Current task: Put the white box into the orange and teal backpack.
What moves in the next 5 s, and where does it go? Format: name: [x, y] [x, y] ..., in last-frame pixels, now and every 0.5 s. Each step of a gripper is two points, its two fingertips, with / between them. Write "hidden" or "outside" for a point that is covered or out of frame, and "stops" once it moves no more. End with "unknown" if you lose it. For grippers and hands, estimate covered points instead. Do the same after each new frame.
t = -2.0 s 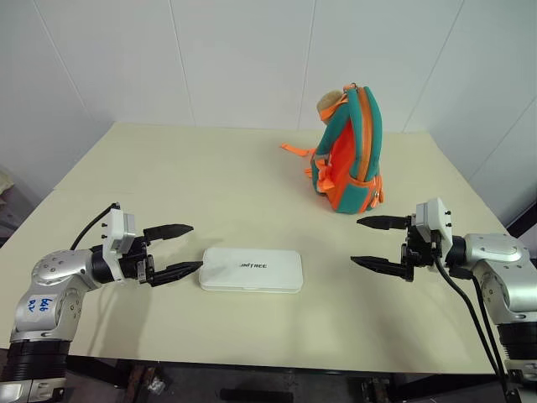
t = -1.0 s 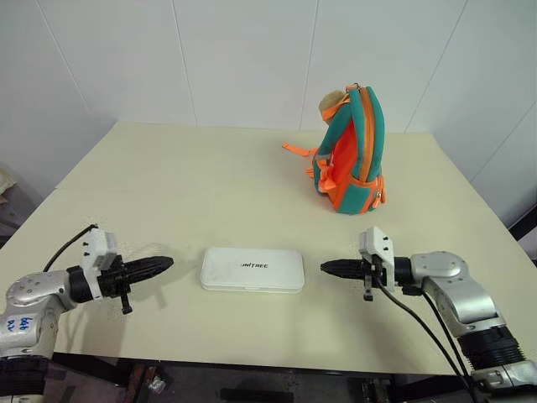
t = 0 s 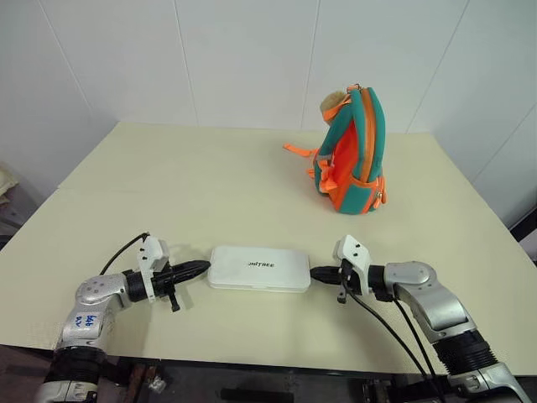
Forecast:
white box: [259, 269] [269, 269] [269, 269] [269, 269] [268, 268] [264, 267] [257, 266] [231, 249] [213, 238] [219, 245] [219, 246]
left gripper: [210, 263]/[211, 265] [219, 263]/[220, 265] [199, 251]/[203, 257] [212, 255]/[216, 252] [228, 262]/[235, 259] [237, 260]/[245, 257] [236, 263]/[241, 261] [212, 252]/[215, 250] [195, 246]/[197, 244] [200, 253]/[203, 251] [201, 254]/[204, 252]
right gripper: [310, 271]/[310, 274] [323, 270]/[323, 273] [339, 254]/[333, 265] [320, 258]/[317, 256] [307, 269]/[304, 267] [298, 275]/[294, 275] [302, 267]/[297, 267] [328, 225]/[316, 229] [358, 184]/[335, 193] [379, 162]/[350, 168] [371, 152]/[347, 155]

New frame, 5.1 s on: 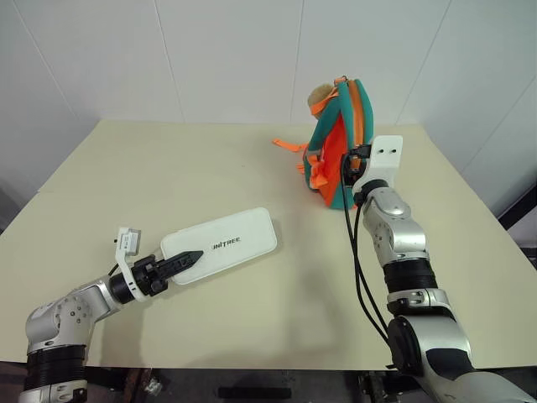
white box: [219, 246] [222, 245] [232, 242] [243, 238] [238, 243] [237, 245] [219, 250] [208, 251] [205, 252] [194, 251] [178, 249]
orange and teal backpack: [341, 148] [343, 152] [375, 176] [411, 201] [407, 199] [408, 200] [402, 196] [396, 194] [388, 192] [365, 195] [298, 215]
tan plush zipper charm: [322, 99] [321, 102] [342, 125] [370, 148] [364, 146] [365, 147] [358, 146] [352, 144] [344, 141] [318, 150] [245, 202]
left gripper: [201, 254]/[204, 252] [205, 254]/[207, 251] [213, 250]/[216, 247] [224, 245]/[227, 243] [219, 250]/[222, 248] [218, 252]/[221, 249] [201, 257]/[204, 254] [191, 259]/[194, 256] [187, 259]/[191, 257] [178, 259]/[181, 256] [162, 256]/[165, 254]
right gripper: [368, 151]/[345, 154] [362, 160]/[352, 163] [403, 189]/[394, 193] [446, 222]/[435, 227] [490, 210]/[441, 219] [424, 167]/[377, 192] [374, 196]/[338, 208] [362, 187]/[335, 192] [350, 175]/[333, 177] [322, 178]/[313, 175] [280, 227]/[274, 224]

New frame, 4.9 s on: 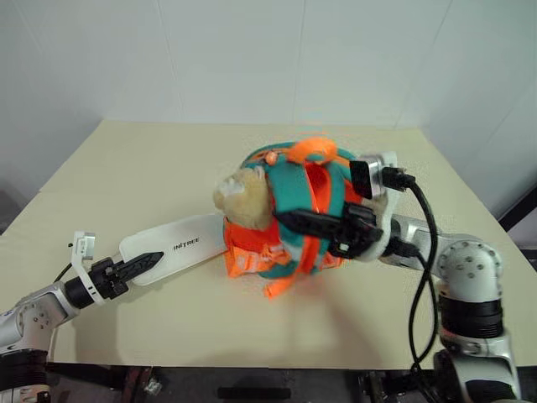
white box: [178, 249] [180, 248] [182, 222] [184, 197] [181, 189] [177, 192] [201, 170] [212, 160] [196, 129] [194, 164] [205, 185]
orange and teal backpack: [298, 212] [298, 227] [299, 227] [300, 227] [302, 226] [305, 223] [323, 221] [320, 223] stops
tan plush zipper charm: [244, 197] [248, 222] [251, 226] [255, 230] [256, 230] [257, 225] [275, 215] [272, 227] stops
left gripper: [162, 256]/[164, 254] [163, 256]/[165, 254] [163, 236]/[167, 237] [163, 216]/[168, 221] [161, 207]/[167, 217] [158, 201]/[162, 217] [182, 180]/[186, 194] [192, 172]/[197, 184] [175, 162]/[181, 171] [173, 186]/[178, 196] [185, 192]/[188, 206]
right gripper: [279, 220]/[274, 216] [282, 254]/[277, 255] [285, 253]/[280, 254] [289, 252]/[284, 253] [290, 251]/[285, 252] [290, 249]/[285, 251] [311, 252]/[306, 254] [316, 259]/[311, 262] [314, 259]/[308, 262] stops

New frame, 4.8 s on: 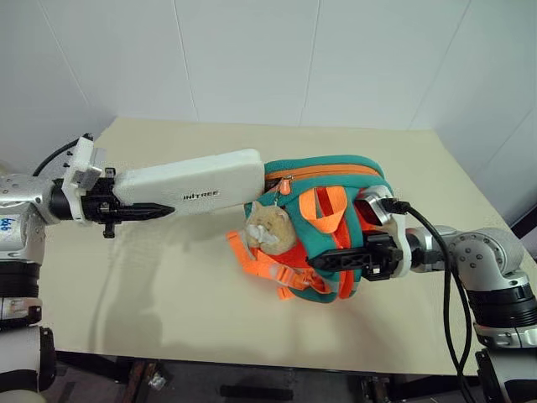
white box: [190, 185] [227, 186] hidden hidden hidden hidden hidden hidden hidden hidden hidden
orange and teal backpack: [317, 225] [317, 223] [315, 223] [313, 223] [309, 223] [306, 224] [304, 224] [304, 225] [302, 226] [298, 228] [293, 225]
tan plush zipper charm: [270, 228] [268, 222] [261, 221] [257, 219] [254, 221] [251, 223] [253, 226] [267, 228] [269, 232] [257, 233] [211, 206]
left gripper: [171, 196]/[175, 209] [206, 186]/[208, 202] [251, 190]/[249, 203] [277, 188]/[269, 210] [263, 192]/[253, 221] [248, 196]/[236, 232] [248, 204]/[234, 244] [262, 206]/[256, 252] [262, 212]/[263, 247] [244, 217]/[248, 233] [192, 196]/[195, 204]
right gripper: [312, 259]/[307, 262] [310, 259]/[305, 261] [304, 258]/[299, 261] [299, 257]/[294, 260] [296, 258]/[291, 261] [293, 259]/[288, 261] [291, 259]/[286, 262] [289, 259]/[284, 261] [287, 260]/[282, 262] [285, 261]/[280, 264] [282, 260]/[277, 263]

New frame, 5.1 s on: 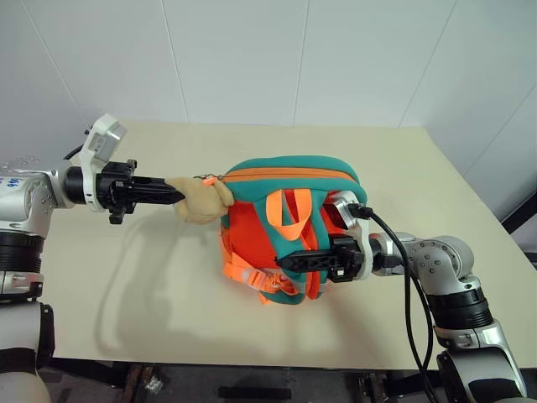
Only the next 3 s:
tan plush zipper charm: [201, 200] [200, 238] [205, 231] [194, 222] [201, 226] [211, 237] [204, 235]
left gripper: [182, 191]/[185, 197] [187, 234]/[190, 238] [193, 227]/[196, 231] [182, 215]/[184, 221] [189, 218]/[192, 225] [200, 229]/[202, 237] [179, 224]/[182, 255]
right gripper: [281, 260]/[276, 263] [279, 263]/[274, 265] [279, 263]/[274, 265] [277, 263]/[272, 265] [275, 263]/[270, 265] [277, 262]/[271, 265] [297, 243]/[289, 271]

